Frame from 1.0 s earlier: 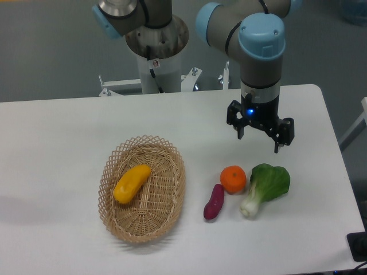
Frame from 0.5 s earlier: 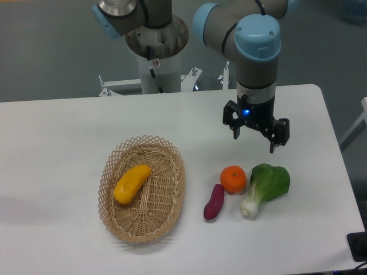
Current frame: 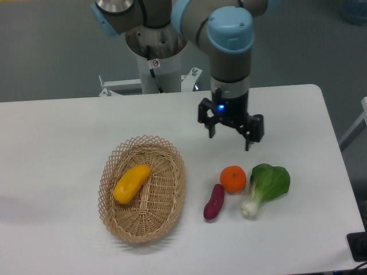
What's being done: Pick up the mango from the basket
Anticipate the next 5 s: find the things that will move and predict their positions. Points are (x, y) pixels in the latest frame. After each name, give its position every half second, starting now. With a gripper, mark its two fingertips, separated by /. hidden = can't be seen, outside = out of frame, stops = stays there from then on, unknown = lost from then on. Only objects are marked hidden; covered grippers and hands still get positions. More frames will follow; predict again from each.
yellow mango: (132, 183) (132, 183) (132, 183) (132, 183) (132, 184) (134, 185) (135, 186) (140, 185) (169, 179) (213, 162) (253, 136)
gripper: (246, 148)/(213, 136) (212, 154)/(179, 145) (175, 178)/(143, 170) (152, 190)/(127, 174) (148, 191)/(125, 174) (147, 194)/(126, 179) (142, 192)/(132, 185) (141, 192)/(132, 185) (172, 181)/(162, 174) (226, 166)/(214, 159) (261, 139)/(249, 132)

